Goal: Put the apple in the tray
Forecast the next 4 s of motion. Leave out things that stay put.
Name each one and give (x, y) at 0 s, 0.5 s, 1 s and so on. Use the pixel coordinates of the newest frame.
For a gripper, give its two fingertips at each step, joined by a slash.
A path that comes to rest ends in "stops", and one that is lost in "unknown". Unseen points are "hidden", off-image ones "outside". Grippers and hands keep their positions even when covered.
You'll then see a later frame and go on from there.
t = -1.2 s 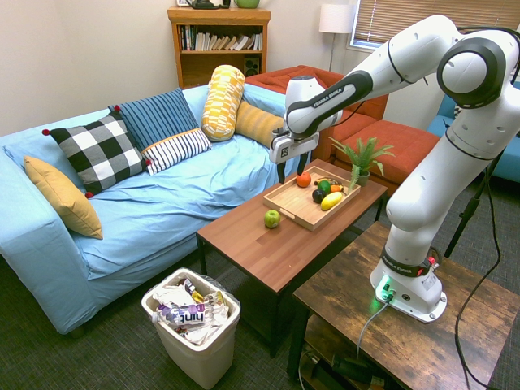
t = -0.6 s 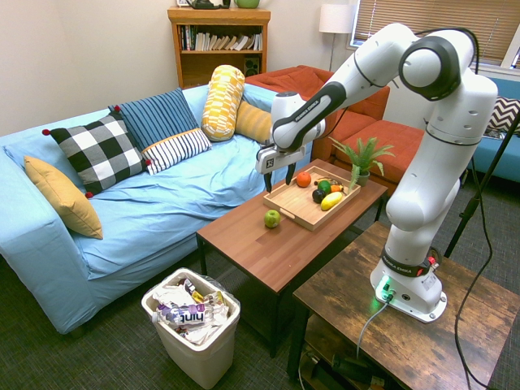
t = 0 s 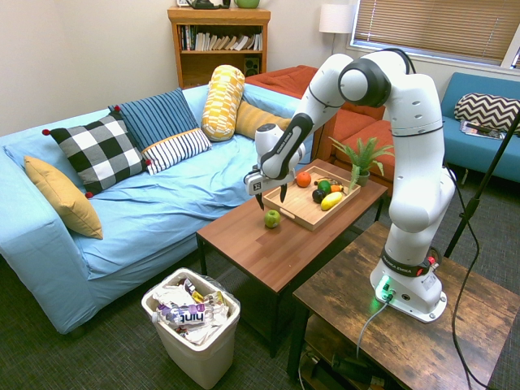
green apple: (272, 219) (272, 219) (272, 219) (273, 217) (279, 209) (299, 195) (306, 198) stops
robot gripper: (263, 210)/(282, 203) (263, 217)/(282, 209) (263, 223)/(281, 215) (264, 223)/(281, 217) (272, 215)/(288, 209) (291, 200)/(307, 195) (299, 203)/(315, 198) stops

